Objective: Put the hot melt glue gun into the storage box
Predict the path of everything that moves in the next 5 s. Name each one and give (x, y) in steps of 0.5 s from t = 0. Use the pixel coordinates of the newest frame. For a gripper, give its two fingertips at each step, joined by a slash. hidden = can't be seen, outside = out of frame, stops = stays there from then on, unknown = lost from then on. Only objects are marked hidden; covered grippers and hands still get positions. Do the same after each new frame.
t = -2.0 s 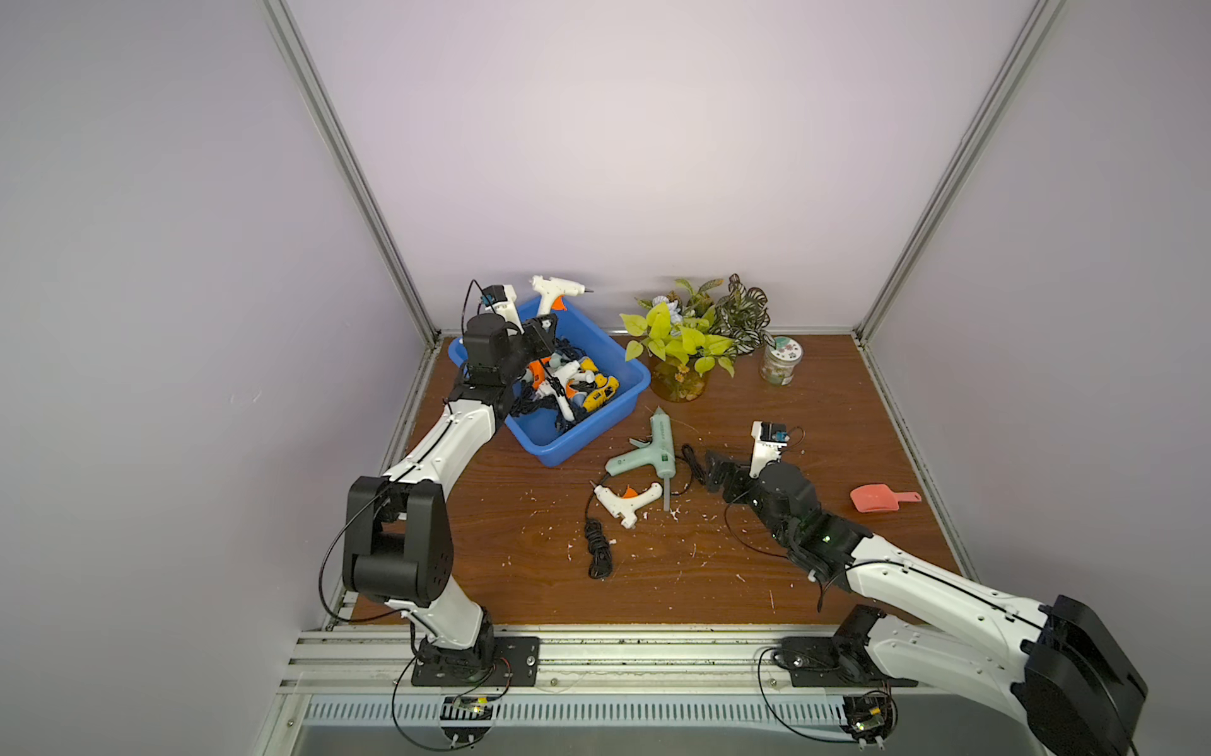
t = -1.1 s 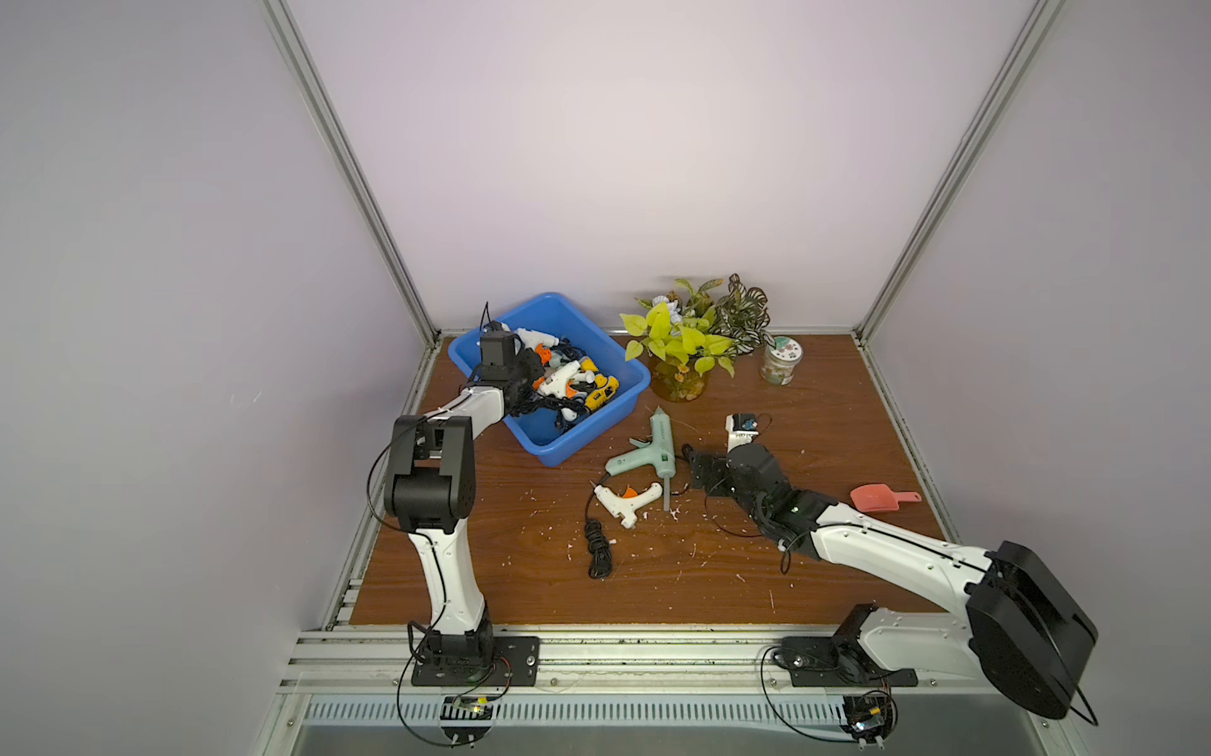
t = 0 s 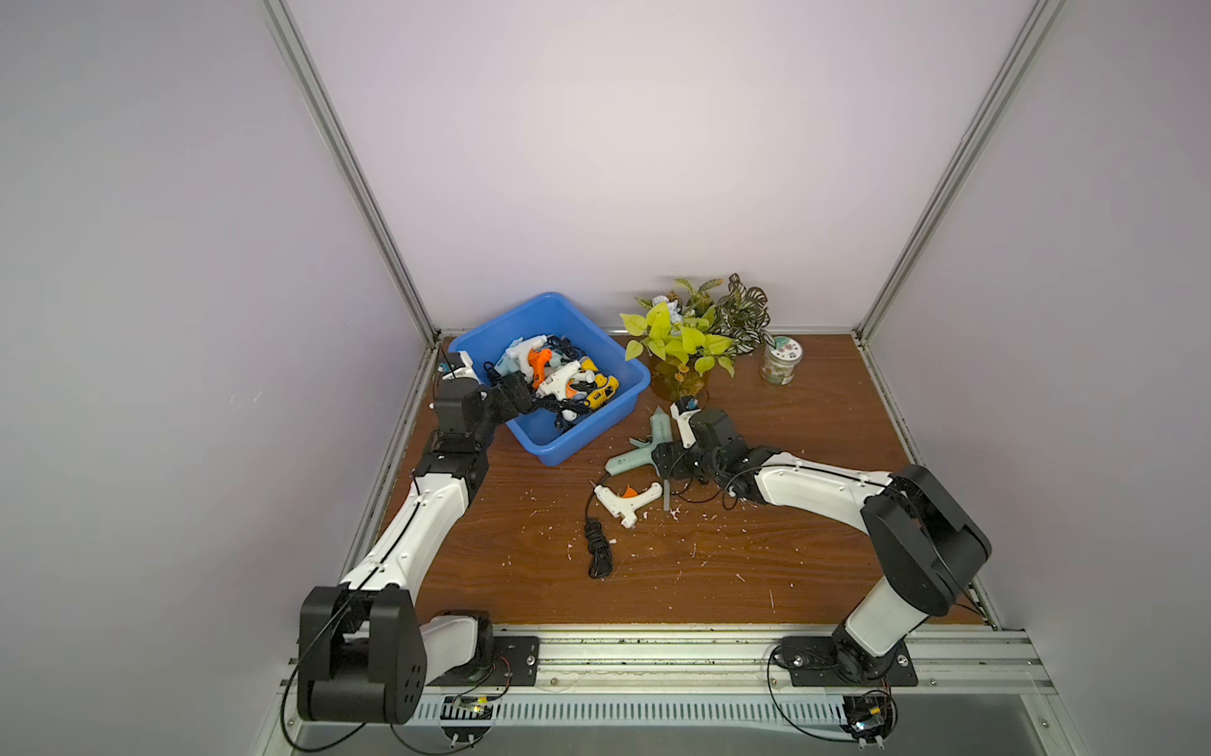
mint green glue gun: (651, 450) (651, 450) (649, 450) (665, 443) (677, 412) (667, 390) (656, 382) (654, 379) (642, 358) (582, 278) (544, 225)
small white glue gun with orange trigger: (626, 503) (626, 503) (626, 503) (639, 517) stops
robot's left gripper: (479, 393)/(519, 374) (479, 403)/(519, 383) (486, 403)/(524, 384) (497, 396)/(534, 382) (554, 384)/(589, 388) (563, 375)/(597, 385) (595, 387)/(623, 403) (630, 402)/(643, 410) (630, 396)/(638, 400) (583, 330)/(592, 333) (534, 260)/(542, 259)
robot's right gripper: (653, 454)/(684, 446) (653, 464)/(681, 455) (651, 467)/(673, 458) (674, 464)/(690, 459) (683, 435)/(700, 429) (675, 413)/(692, 407) (657, 409)/(674, 401) (656, 405)/(673, 397) (650, 401)/(676, 389) (666, 395)/(708, 379) (673, 404)/(716, 389)

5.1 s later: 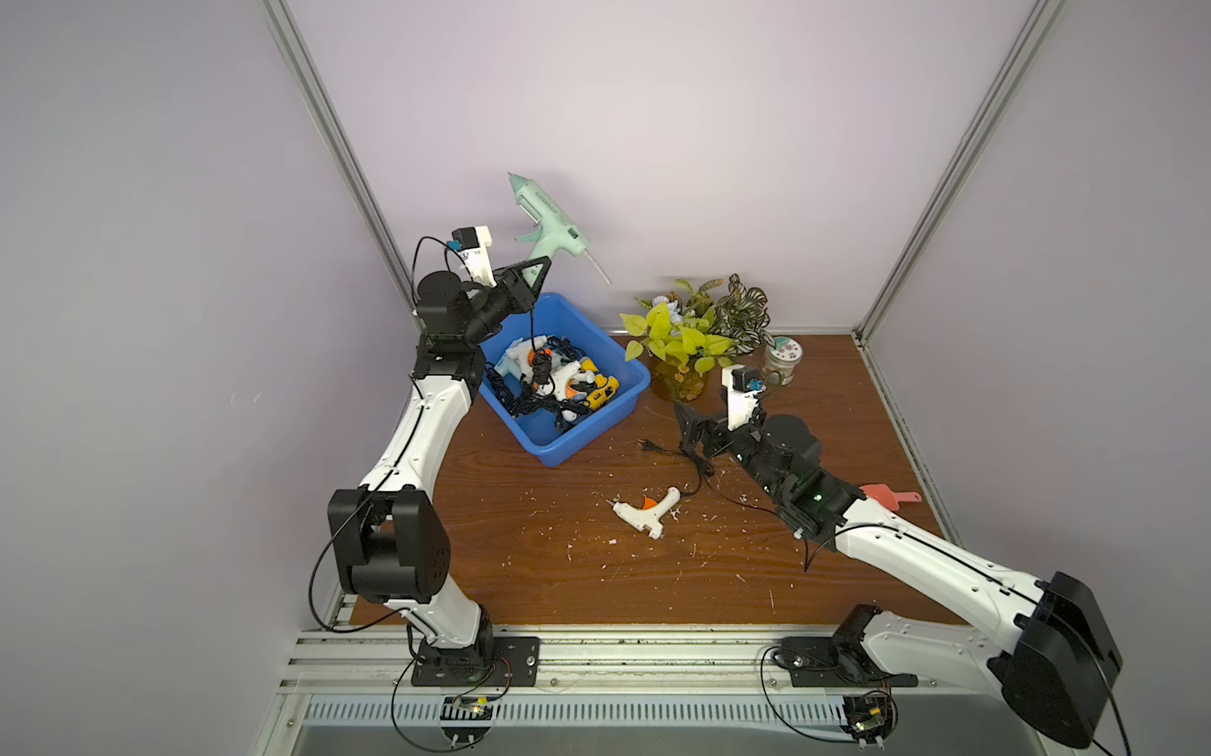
mint green glue gun: (547, 225) (548, 258) (552, 301) (556, 327) (560, 353) stops
small white glue gun with orange trigger: (647, 514) (647, 514) (647, 514) (647, 514) (647, 514) (647, 514) (647, 514) (650, 516) (656, 519) (663, 519) (670, 499)
robot's left gripper: (536, 261)/(545, 259) (542, 284)/(549, 280) (546, 339)/(553, 334) (552, 363)/(557, 356) (540, 366)/(555, 352) (493, 349)/(527, 328) (516, 387)/(557, 378) (541, 410)/(584, 408) (545, 416)/(587, 416) (549, 424)/(590, 423) (600, 452)/(638, 461)
robot's right gripper: (675, 403)/(718, 389) (686, 406)/(730, 395) (687, 407)/(731, 397) (686, 410)/(730, 402) (695, 447)/(733, 447) (671, 490)/(705, 490) (652, 490)/(685, 492) (664, 489)/(686, 491) (663, 495)/(693, 497) (670, 488)/(682, 489) (680, 468)/(691, 469)

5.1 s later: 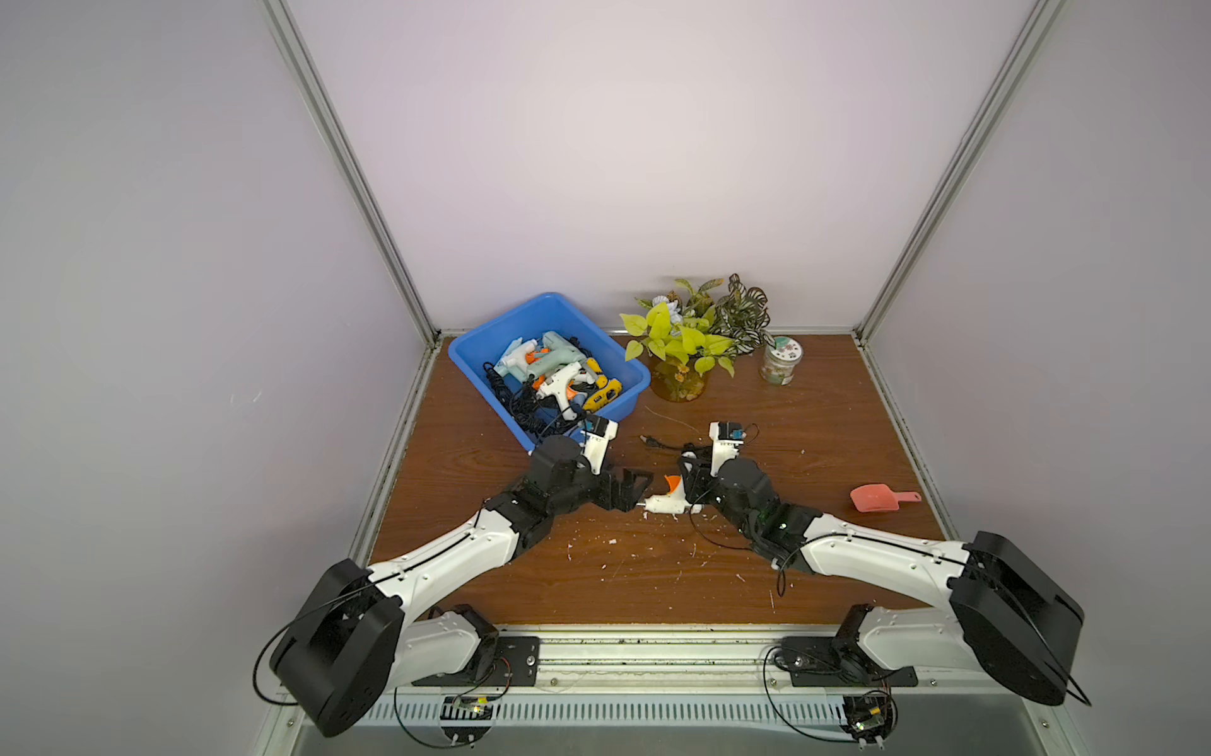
small white glue gun with orange trigger: (672, 495) (670, 484) (671, 484) (672, 484) (647, 454) (600, 397) (537, 323) (512, 323) (526, 359) (532, 376) (530, 378)
robot's left gripper: (616, 463)/(652, 477) (654, 487)/(678, 503) (669, 488)/(679, 495) (670, 487)/(677, 492) (646, 466)/(654, 470) (604, 390)/(616, 393) (538, 337)/(550, 336) (512, 344)/(522, 340) (539, 383)/(546, 378) (559, 405)/(571, 395) (535, 406)/(564, 389)
robot's right gripper: (680, 460)/(690, 460) (677, 445)/(688, 445) (676, 447)/(687, 446) (675, 445)/(692, 443) (697, 426)/(739, 424) (730, 422)/(774, 423) (728, 425)/(772, 426) stops

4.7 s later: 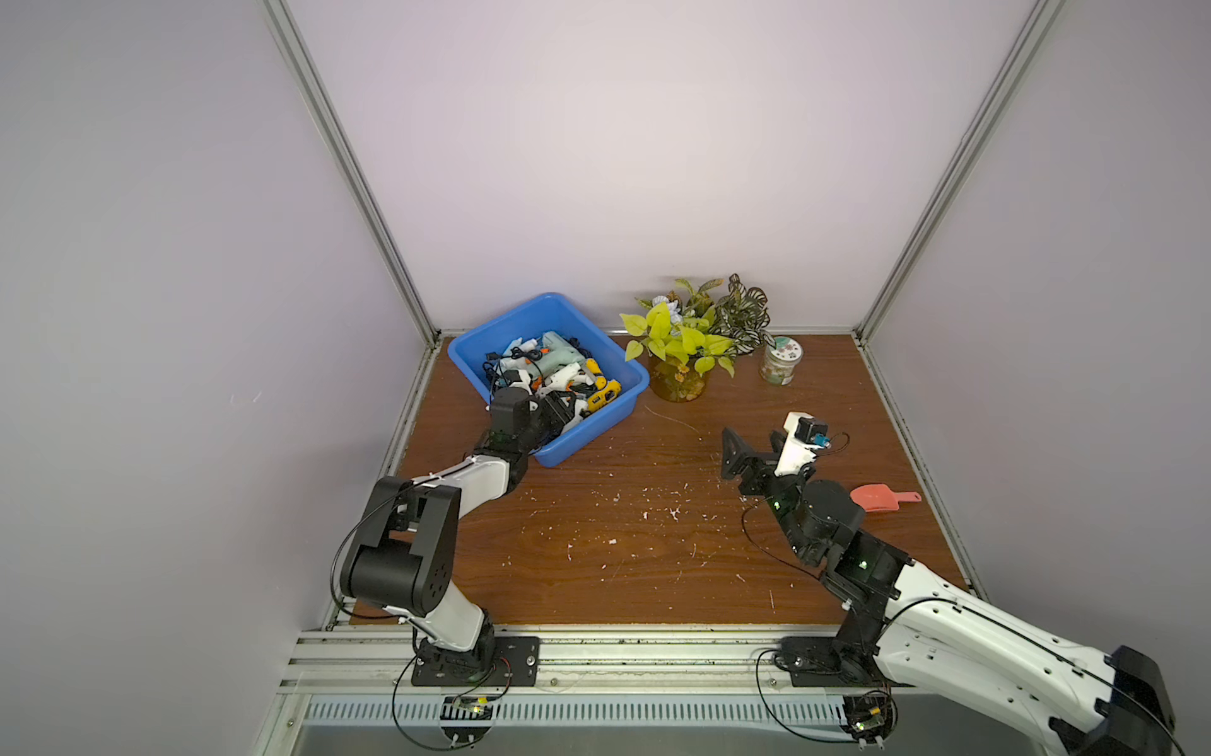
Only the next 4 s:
robot's left gripper: (555, 407)/(572, 394) (519, 395)/(555, 376) (453, 406)/(499, 381) (417, 450)/(463, 421) (431, 449)/(480, 431) (450, 443)/(499, 432) (463, 447)/(510, 440) (471, 441)/(518, 438) (472, 440)/(519, 438)
robot's right gripper: (724, 430)/(769, 430) (724, 430)/(769, 430) (747, 427)/(797, 432) (785, 426)/(839, 438) (805, 443)/(858, 456) (819, 446)/(872, 459) (809, 446)/(860, 454) (789, 438)/(838, 438) (795, 439)/(843, 444)

